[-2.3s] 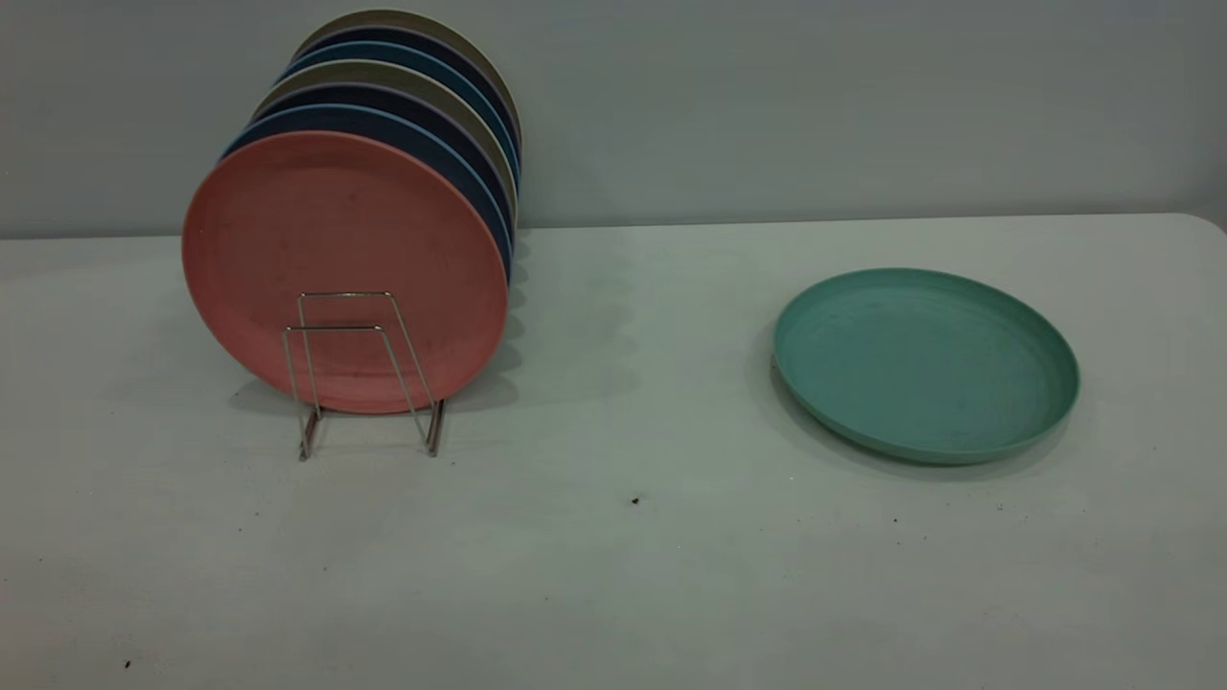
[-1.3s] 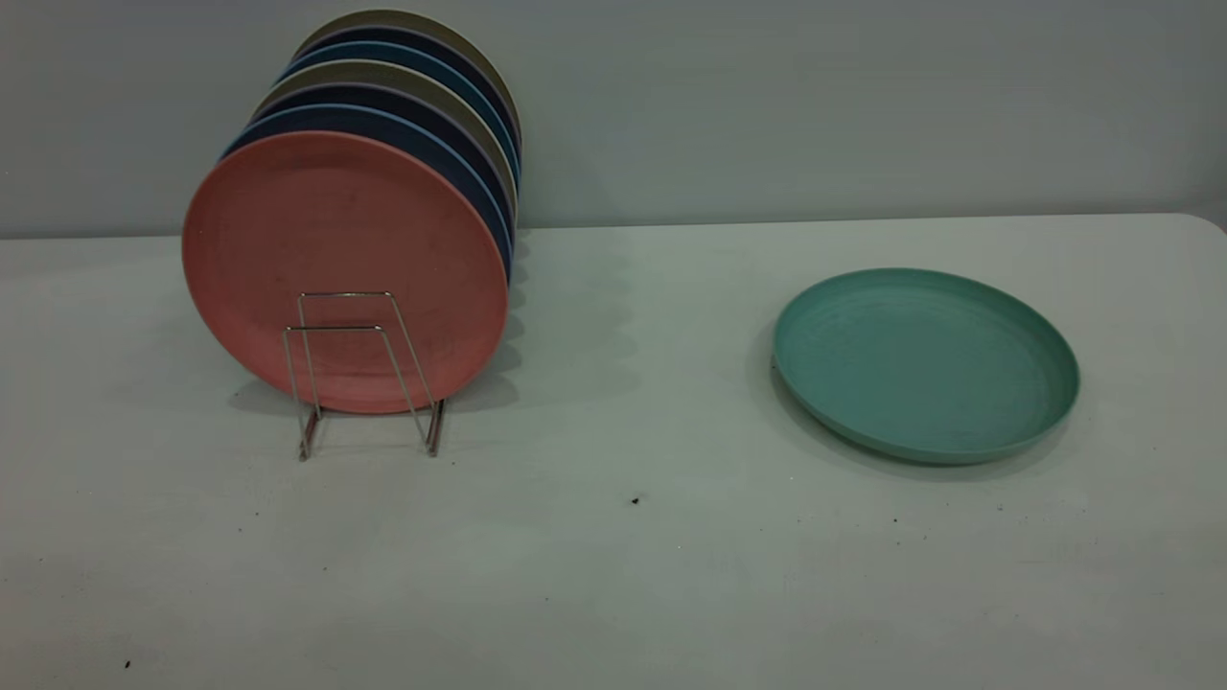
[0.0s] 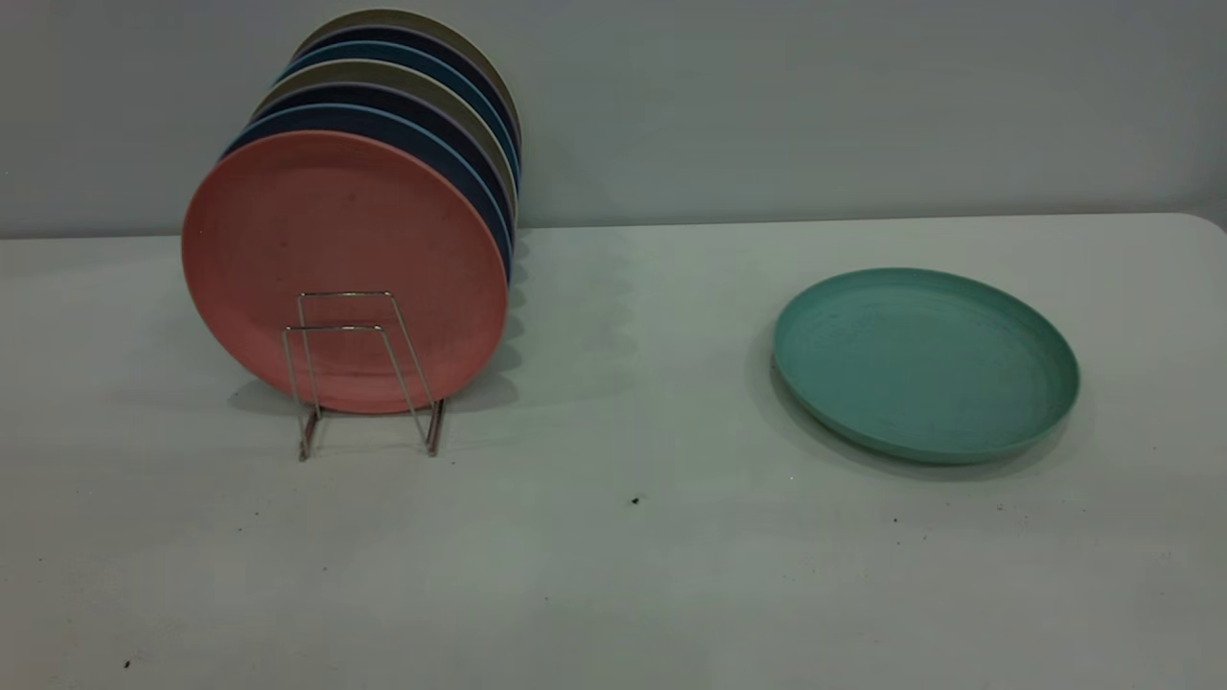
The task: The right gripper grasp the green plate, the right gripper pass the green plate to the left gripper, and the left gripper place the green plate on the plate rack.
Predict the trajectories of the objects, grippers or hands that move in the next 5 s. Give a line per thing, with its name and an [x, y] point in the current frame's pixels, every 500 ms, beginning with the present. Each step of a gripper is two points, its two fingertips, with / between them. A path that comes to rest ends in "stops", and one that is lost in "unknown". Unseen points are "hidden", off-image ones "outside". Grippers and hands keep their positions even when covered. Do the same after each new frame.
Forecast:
green plate: [926, 366] [926, 366] [926, 366] [926, 366] [926, 366] [914, 363] [905, 360] [873, 339] [772, 320] [666, 328] [540, 351]
robot's left gripper: outside outside [24, 153]/[88, 123] [25, 148]/[88, 123] [31, 153]/[93, 128] [32, 154]/[94, 129] [34, 154]/[95, 129] [168, 215]/[214, 171] [306, 297]/[341, 247] [325, 339]/[359, 288] [316, 345]/[352, 296]
robot's right gripper: outside [1093, 146]/[1179, 164] [983, 262]/[1059, 282] [1083, 319]/[1141, 352] [1051, 347]/[1099, 375] [1024, 360]/[1070, 390] [1018, 377]/[1019, 378] [1010, 310]/[1011, 310] [895, 306]/[896, 307] [798, 296]/[800, 297] [690, 297]/[691, 298]

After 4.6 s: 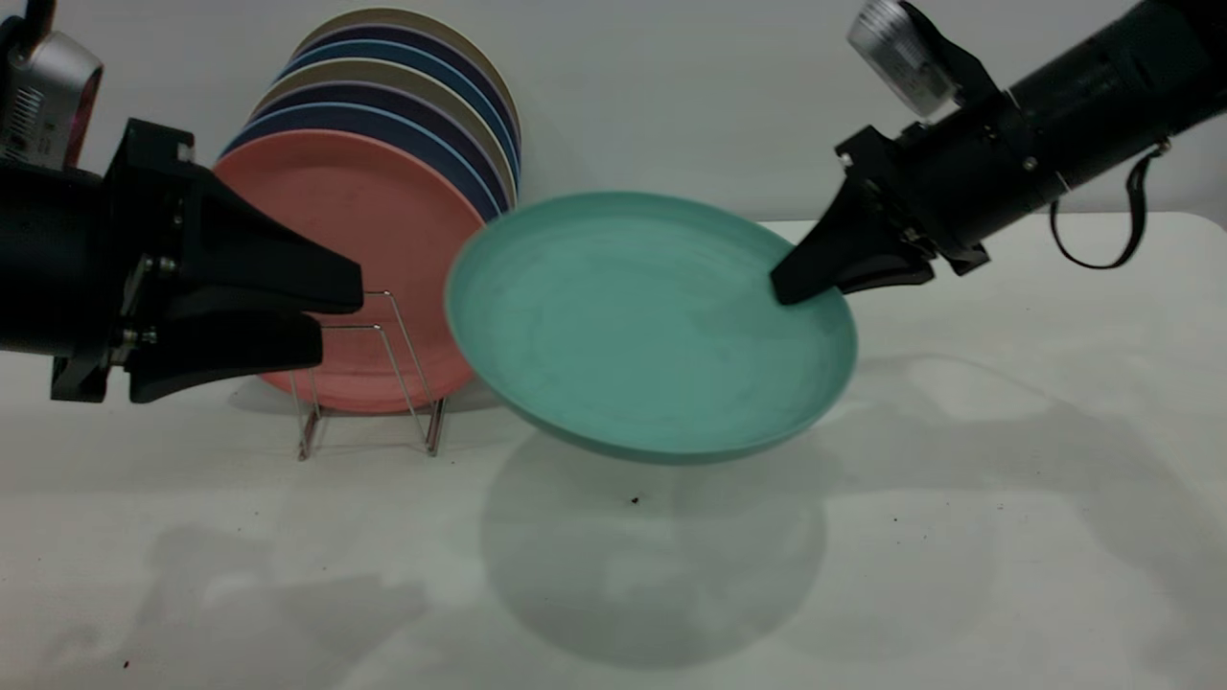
green plate: [650, 326] [512, 355] [402, 343] [369, 372] [317, 340] [273, 261] [229, 182] [224, 173] [237, 196] [250, 220] [273, 248]
robot's left gripper: [322, 342]/[357, 291] [316, 344]/[352, 294] [320, 335]/[342, 307] [292, 351]/[304, 342] [267, 263]/[276, 268] [159, 138]/[157, 155] [220, 31]/[216, 51] [241, 59]/[239, 77] [243, 50]/[241, 69] [270, 121]/[268, 138] [289, 182]/[288, 198]
robot's right gripper: [784, 290]/[785, 291] [667, 298]/[668, 299] [582, 282]/[586, 285] [588, 276]/[629, 306] [813, 243]/[848, 282] [958, 286]/[1000, 320] stops

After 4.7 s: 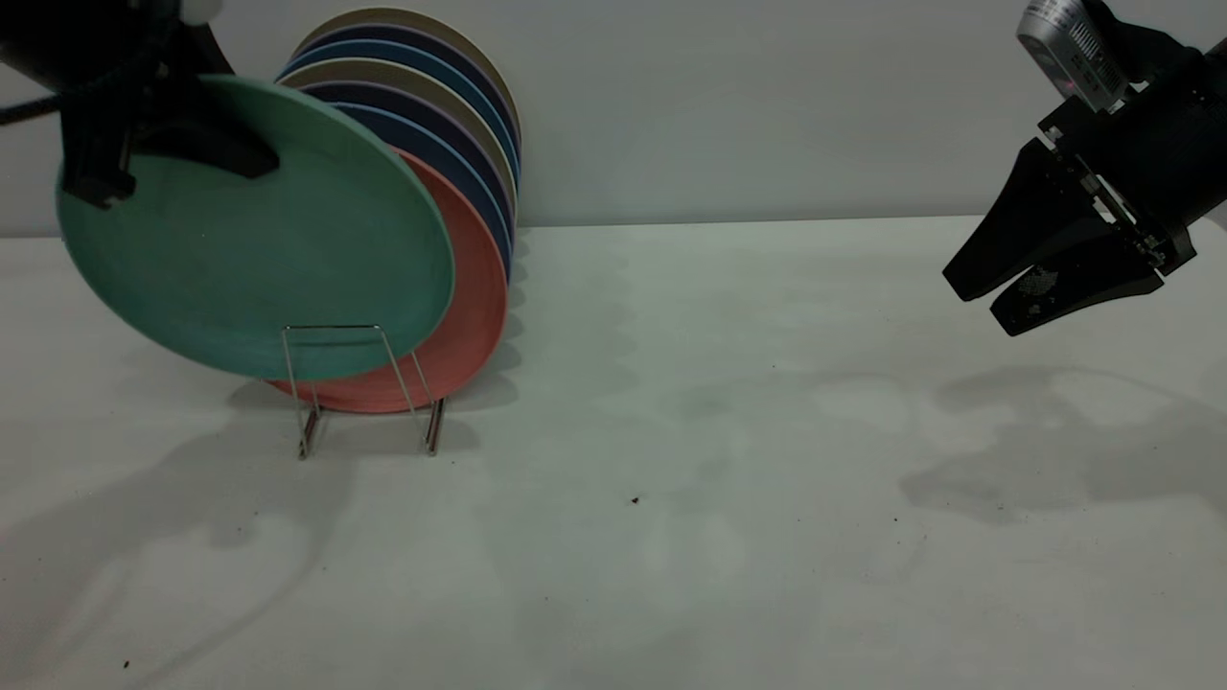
green plate: [255, 228] [283, 259] [310, 289] [328, 305] stops
robot's left gripper: [274, 141]/[273, 158] [305, 194]/[304, 209] [316, 197]/[314, 223] [311, 153]/[307, 201] [275, 23]/[285, 84] outside/[1, 113] outside outside outside outside outside
robot's right gripper: [960, 287]/[1001, 320] [960, 287]/[1001, 320] [960, 287]/[1001, 320] [960, 287]/[1001, 320] [978, 306]/[1022, 335] [1146, 212]/[1219, 196] outside outside outside outside outside

